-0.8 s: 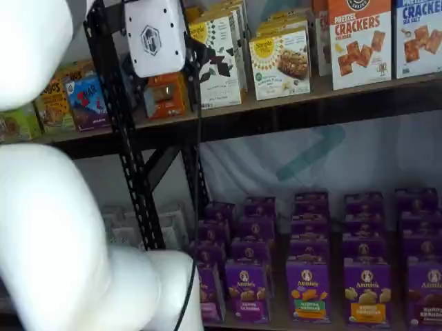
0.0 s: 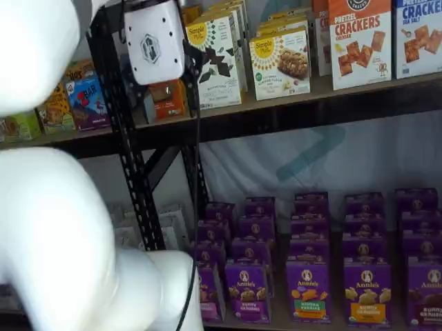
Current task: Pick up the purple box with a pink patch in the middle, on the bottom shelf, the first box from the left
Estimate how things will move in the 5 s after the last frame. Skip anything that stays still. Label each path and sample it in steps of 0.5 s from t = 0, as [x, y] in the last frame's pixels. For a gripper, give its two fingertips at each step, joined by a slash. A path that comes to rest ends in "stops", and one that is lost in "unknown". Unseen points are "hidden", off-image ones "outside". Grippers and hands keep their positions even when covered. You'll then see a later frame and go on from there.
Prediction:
gripper: [152, 117]/[191, 112] [152, 137]/[189, 135] [157, 166]/[193, 164] [161, 190]/[195, 189] [165, 210]/[198, 211] [169, 238]/[199, 238] [169, 256]/[197, 257] [168, 269]/[196, 269] [168, 276]/[195, 277] [175, 272]/[200, 274] [179, 269]/[204, 271]

